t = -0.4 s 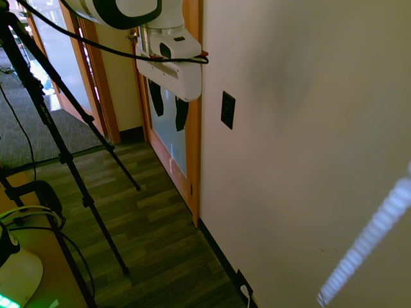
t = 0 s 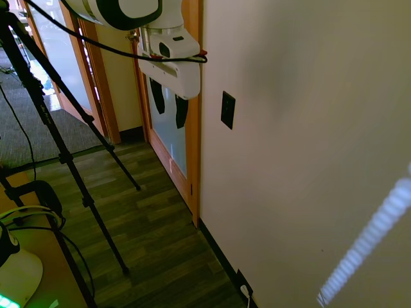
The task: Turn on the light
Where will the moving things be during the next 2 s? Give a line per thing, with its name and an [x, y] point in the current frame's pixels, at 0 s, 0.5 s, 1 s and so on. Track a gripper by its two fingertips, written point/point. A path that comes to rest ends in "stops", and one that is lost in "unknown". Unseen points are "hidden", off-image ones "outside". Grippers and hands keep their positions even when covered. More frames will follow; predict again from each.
robot gripper: [161, 114]/[180, 128] [194, 112]/[205, 125] [208, 116]/[220, 128] [217, 116]/[229, 127] [219, 113]/[230, 124]

